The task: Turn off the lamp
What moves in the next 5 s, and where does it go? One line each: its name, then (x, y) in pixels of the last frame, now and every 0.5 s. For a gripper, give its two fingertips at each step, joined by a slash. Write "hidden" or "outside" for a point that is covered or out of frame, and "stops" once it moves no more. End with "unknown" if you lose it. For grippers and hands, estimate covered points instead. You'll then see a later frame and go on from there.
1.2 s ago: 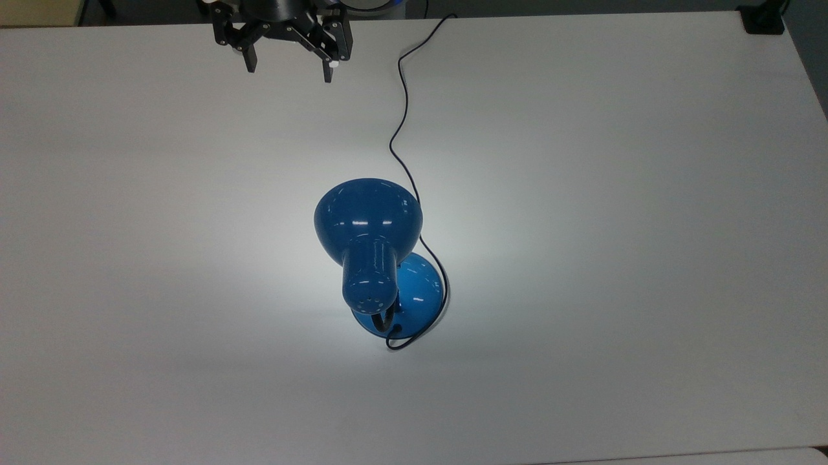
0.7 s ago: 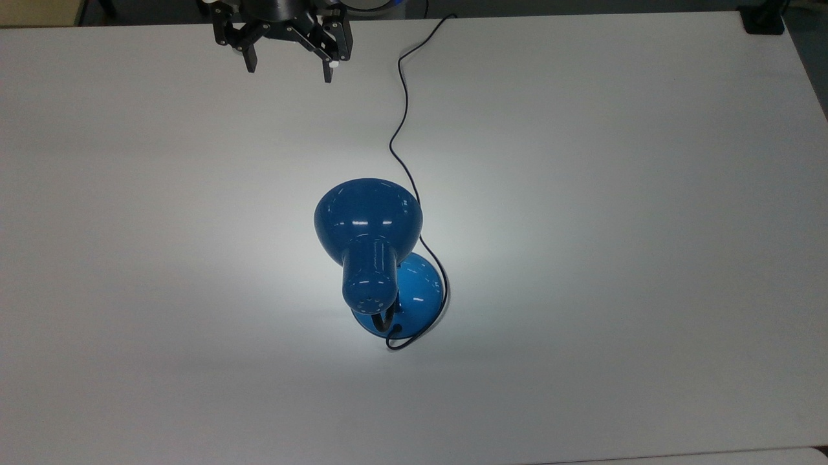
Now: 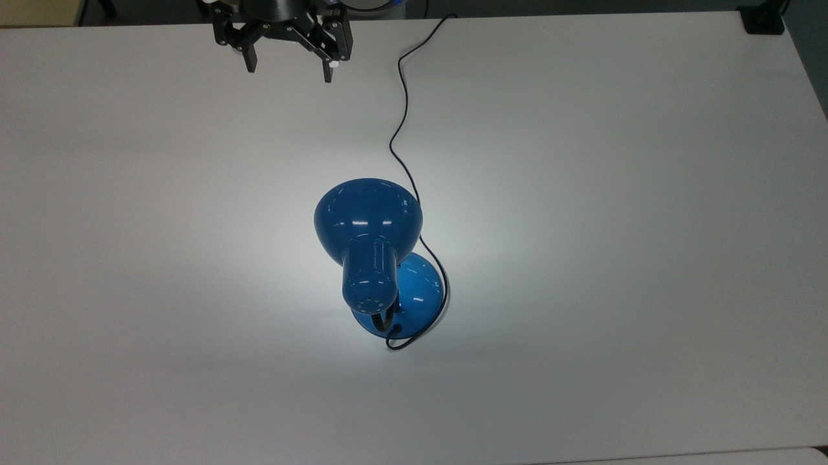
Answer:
gripper: (258, 68)/(326, 77) (258, 68)/(326, 77) (258, 68)/(326, 77) (258, 68)/(326, 77) (271, 75)/(317, 80) (298, 83)/(298, 83) (323, 120)/(324, 120) (378, 189)/(378, 188) (393, 243)/(394, 243) (394, 249)/(394, 249) (395, 257)/(395, 257)

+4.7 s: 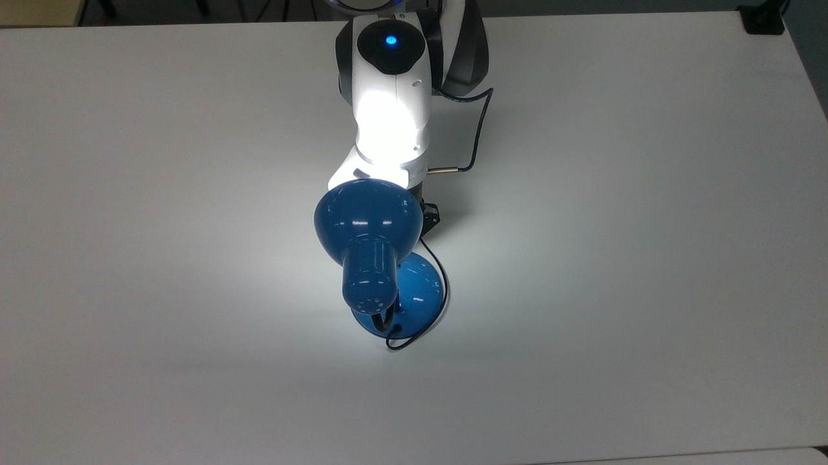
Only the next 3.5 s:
gripper: (394, 255)/(395, 255) (395, 257)/(395, 257) (395, 257)/(395, 257) (396, 242)/(397, 242) (394, 232)/(395, 232) (375, 168)/(378, 167) (309, 87)/(353, 88) (271, 57)/(340, 64)

